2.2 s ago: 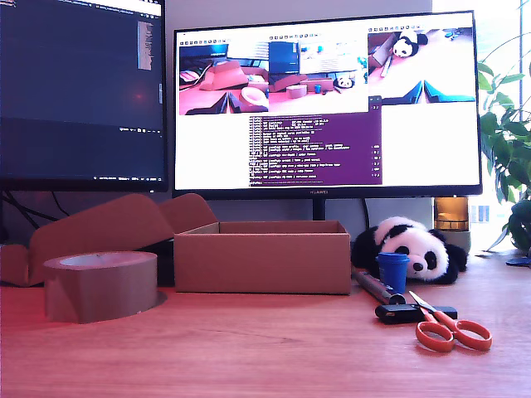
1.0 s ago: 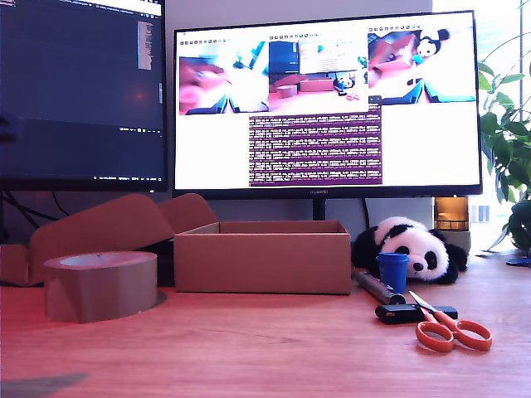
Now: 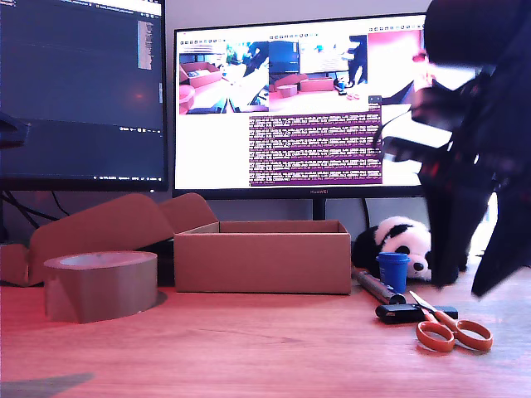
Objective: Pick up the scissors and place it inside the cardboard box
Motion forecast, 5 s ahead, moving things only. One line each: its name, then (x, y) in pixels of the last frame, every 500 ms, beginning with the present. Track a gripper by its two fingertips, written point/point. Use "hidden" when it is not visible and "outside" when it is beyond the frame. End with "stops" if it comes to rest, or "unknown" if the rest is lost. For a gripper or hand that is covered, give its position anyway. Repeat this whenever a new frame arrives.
orange-handled scissors: (449, 326) (449, 326) (449, 326) (452, 327) (457, 329) (458, 330) (460, 326) (417, 262) (352, 186) (309, 181) (279, 218)
right gripper: (438, 287)/(476, 296) (432, 308)/(470, 314) (431, 333)/(471, 337) (439, 339)/(471, 338) (454, 343)/(476, 339) (457, 344)/(478, 339) (459, 339)/(481, 335) (417, 267)/(433, 265) (350, 188)/(364, 188) (305, 185)/(320, 186) (275, 223)/(290, 223)

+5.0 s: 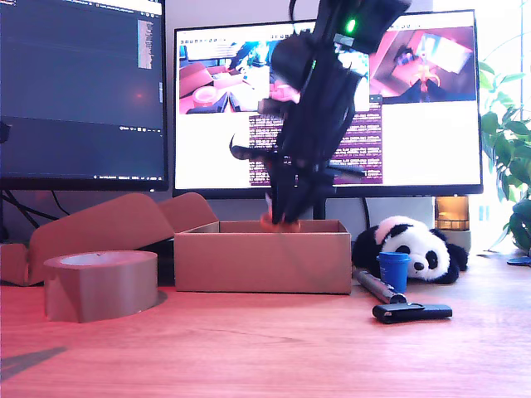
orange-handled scissors: (279, 218) (297, 254) hidden hidden hidden hidden hidden hidden hidden hidden hidden
right gripper: (275, 223)/(290, 223) (293, 259)/(306, 258) (300, 267)/(318, 266) (299, 264)/(314, 264) (302, 228)/(308, 228) (306, 102)/(311, 103) (339, 67)/(343, 68) outside outside outside outside

